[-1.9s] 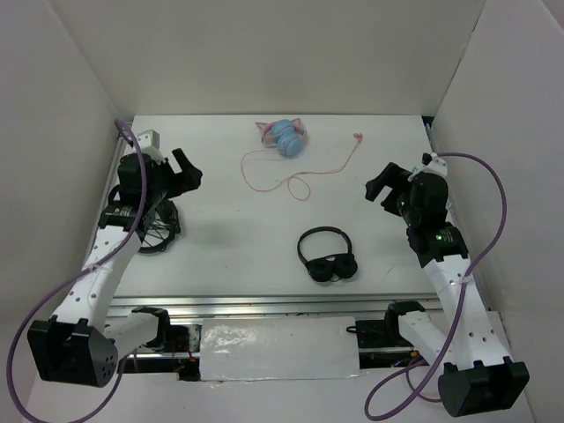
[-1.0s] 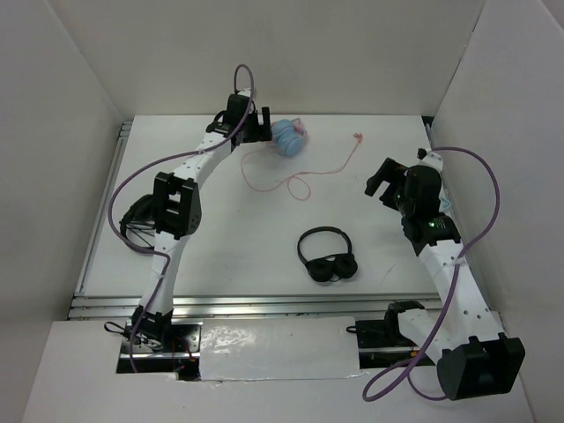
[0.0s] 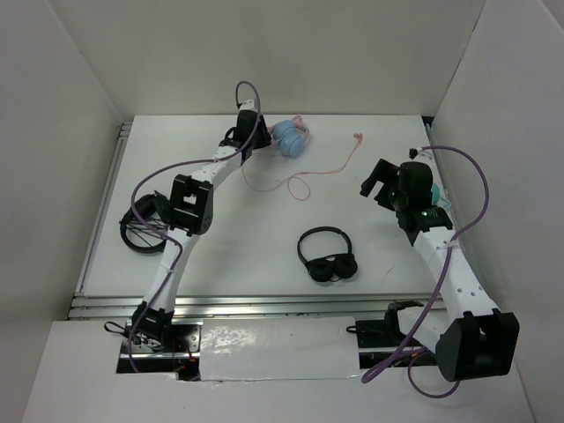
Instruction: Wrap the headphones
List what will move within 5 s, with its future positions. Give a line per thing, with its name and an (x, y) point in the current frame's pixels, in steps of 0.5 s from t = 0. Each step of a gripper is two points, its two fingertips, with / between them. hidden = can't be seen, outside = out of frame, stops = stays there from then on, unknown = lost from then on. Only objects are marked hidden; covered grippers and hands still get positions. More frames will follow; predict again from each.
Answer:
pink and blue cat-ear headphones with pink cable: (287, 137) (286, 144) (266, 147) (239, 89) (236, 63) (234, 78) (218, 100) (262, 193) (250, 186) (231, 167) (230, 138)
robot's left gripper: (262, 139)/(270, 138) (265, 147)/(267, 146) (239, 144)/(241, 143) (200, 86)/(203, 86) (199, 60)/(202, 60) (197, 65)/(201, 65) (171, 86)/(175, 87) (239, 169)/(241, 171) (221, 167)/(224, 168) (198, 158)/(201, 158) (198, 136)/(201, 135)
robot's right gripper: (364, 184)/(391, 196) (365, 184)/(392, 196) (331, 198)/(358, 198) (293, 208)/(313, 188) (252, 201)/(269, 180) (223, 181)/(238, 160) (254, 155)/(254, 155) (307, 117)/(307, 117) (317, 135)/(317, 135) (301, 165)/(301, 165) (262, 209)/(262, 209)

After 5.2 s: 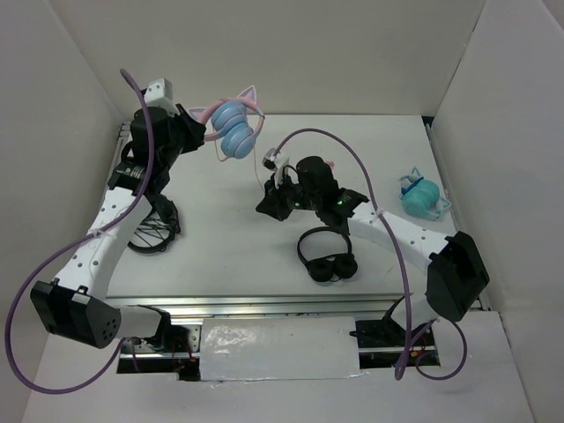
pink and blue cat-ear headphones with pink cable: (233, 125) (239, 107) (253, 138) (272, 199) (270, 197) (240, 157) (208, 114) (207, 88) (243, 124) (272, 166) (280, 178)
robot's left gripper: (200, 126)/(203, 125) (203, 89)/(206, 89) (221, 104)/(222, 106) (258, 177)/(260, 180) (251, 185)/(253, 186) (213, 151)/(216, 151) (169, 108)/(172, 107) (171, 89)/(173, 87) (221, 105)/(222, 107) (268, 165)/(270, 167) (259, 167)/(261, 168)
robot's right gripper: (256, 209)/(256, 208) (242, 203)/(247, 194) (242, 158)/(242, 158) (310, 99)/(310, 99) (317, 96)/(317, 96) (314, 145)/(314, 145) (296, 219)/(296, 219) (274, 222)/(274, 222) (291, 168)/(291, 168) (324, 106)/(324, 106) (317, 113)/(317, 113)

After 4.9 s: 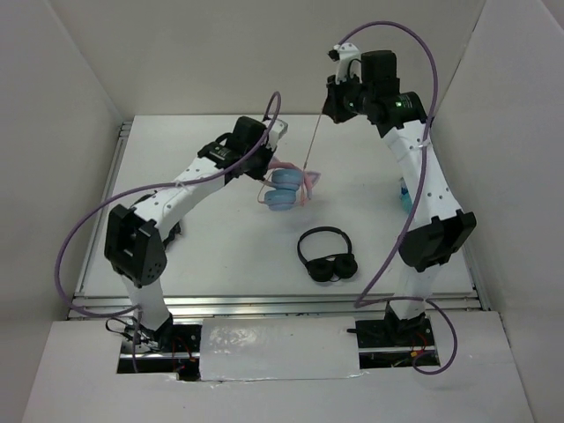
pink and blue cat-ear headphones with pink cable: (285, 185) (252, 147) (242, 139) (269, 162) (287, 190) (281, 183) (273, 171) (267, 167) (266, 163) (257, 166) (243, 166)
robot's left gripper: (262, 170)/(265, 171) (221, 142)/(224, 142) (211, 129)/(213, 129) (251, 145)/(252, 147) (272, 172)/(274, 175) (254, 161)/(257, 162) (245, 158)/(247, 159) (238, 164)/(241, 164) (239, 159)/(242, 159) (228, 164)/(231, 164) (218, 166)/(220, 166)
robot's right gripper: (323, 110)/(323, 110) (284, 181)/(284, 181) (286, 222)/(286, 222) (306, 179)/(306, 179) (310, 160)/(310, 160) (314, 172)/(314, 172) (282, 177)/(282, 177) (287, 185)/(288, 185) (285, 186)/(290, 185) (288, 183)/(312, 174) (302, 186)/(327, 179)

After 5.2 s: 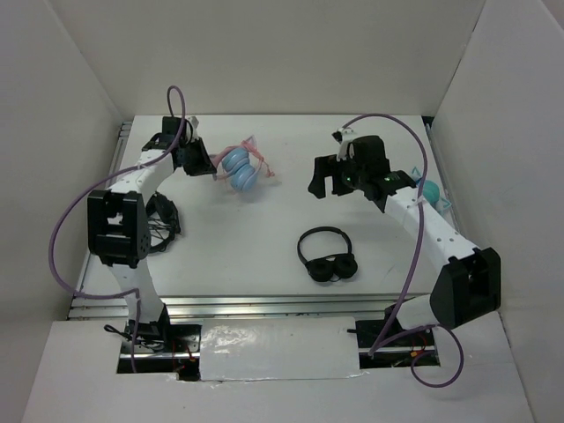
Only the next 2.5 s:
pink and blue cat-ear headphones with pink cable: (239, 166) (232, 166) (227, 165) stops
robot's left gripper: (214, 171)/(216, 170) (206, 168)/(208, 167) (191, 170)/(210, 161) (187, 153)/(209, 144) (153, 157)/(180, 144) (139, 211)/(163, 190)
robot's right gripper: (309, 188)/(335, 182) (320, 185)/(345, 182) (320, 185)/(346, 182) (323, 184)/(349, 180) (341, 176)/(369, 177) (361, 190)/(389, 200)

